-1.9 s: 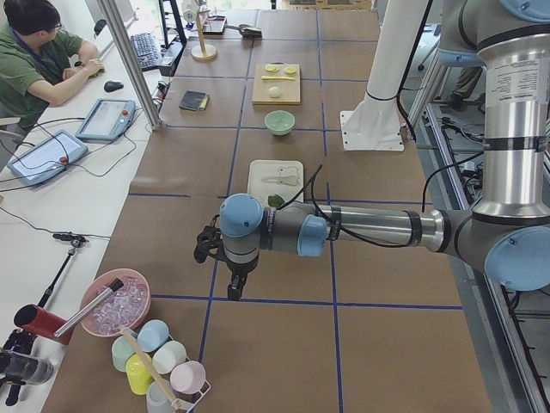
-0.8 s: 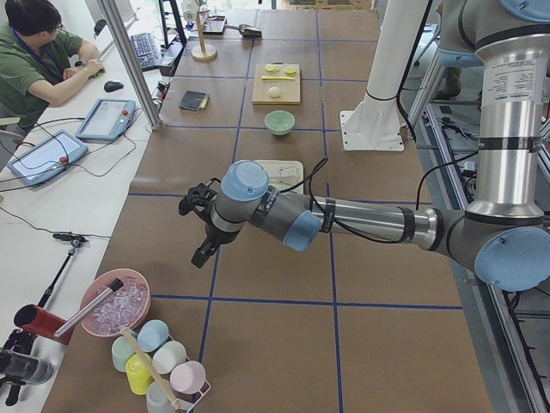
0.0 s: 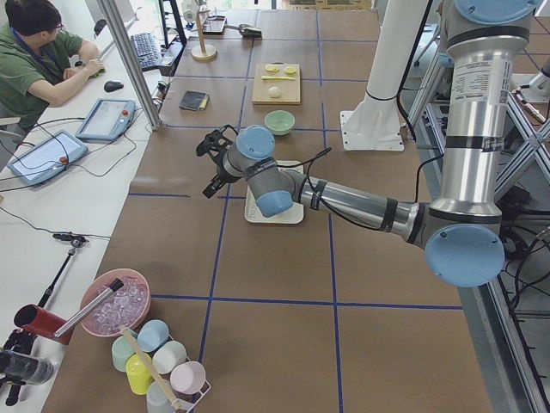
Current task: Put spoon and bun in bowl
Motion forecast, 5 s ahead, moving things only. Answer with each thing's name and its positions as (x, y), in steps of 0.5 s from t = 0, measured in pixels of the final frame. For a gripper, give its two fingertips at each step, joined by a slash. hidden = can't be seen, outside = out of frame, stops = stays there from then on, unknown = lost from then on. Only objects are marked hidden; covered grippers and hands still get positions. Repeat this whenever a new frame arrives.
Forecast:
white spoon: hidden hidden hidden (282, 180) (282, 179) (281, 178) (281, 176) (271, 157) (271, 143) (272, 129) (272, 126)
robot's left gripper: (208, 193)/(226, 174) (242, 183)/(252, 164) (263, 187)/(266, 169) (269, 185)/(270, 171) (271, 186)/(272, 173) (273, 183)/(273, 176) (273, 179)/(273, 178) (263, 163)/(263, 161) (258, 129)/(257, 128) (267, 125)/(266, 124) (271, 129)/(267, 118)

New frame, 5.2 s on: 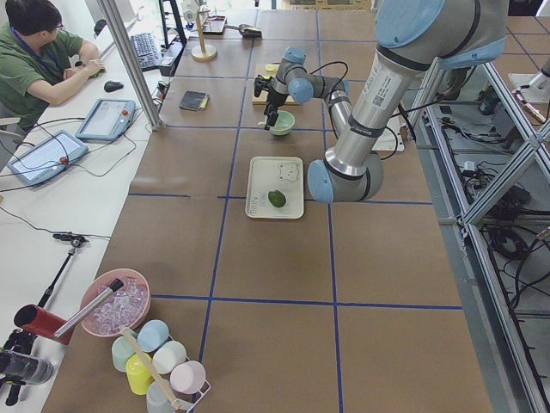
white bun: hidden hidden (274, 91) (274, 91) (274, 91) (274, 91) (274, 91) (275, 95) (276, 104) (276, 114) (281, 120)
robot's left gripper: (265, 130)/(265, 116) (222, 139)/(233, 127) (197, 202)/(212, 183) (226, 276)/(240, 248) (234, 297)/(248, 268) (232, 295)/(247, 266) (231, 294)/(246, 266) (230, 293)/(245, 265) stops
robot's right gripper: (257, 6)/outside (252, 12)/(249, 6) (249, 25)/(246, 20) (256, 41)/(253, 35) (273, 70)/(269, 60) (277, 88)/(273, 79) (276, 93)/(274, 85) (275, 92)/(274, 90) (273, 97)/(272, 96) (276, 113)/(276, 112) (277, 119)/(276, 109)

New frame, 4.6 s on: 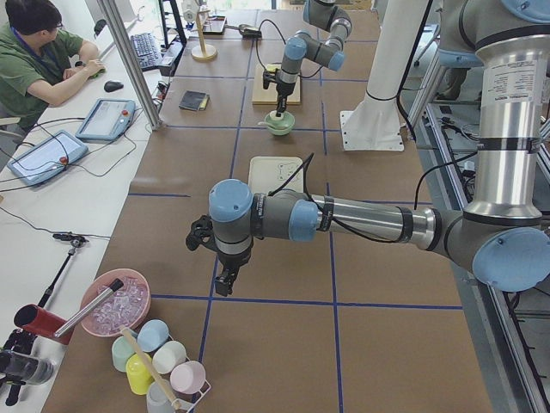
white bun: (277, 116) (283, 122) stops
robot's left gripper: (229, 291)/(244, 263) (228, 290)/(244, 262) (227, 290)/(243, 262) (233, 295)/(248, 266) (238, 293)/(251, 263) (241, 293)/(252, 263) (236, 292)/(248, 262) stops
robot's right gripper: (277, 115)/(277, 113) (277, 118)/(276, 108) (263, 99)/(261, 87) (239, 48)/(234, 39) (244, 15)/(239, 7) (265, 6)/outside (272, 5)/outside stops

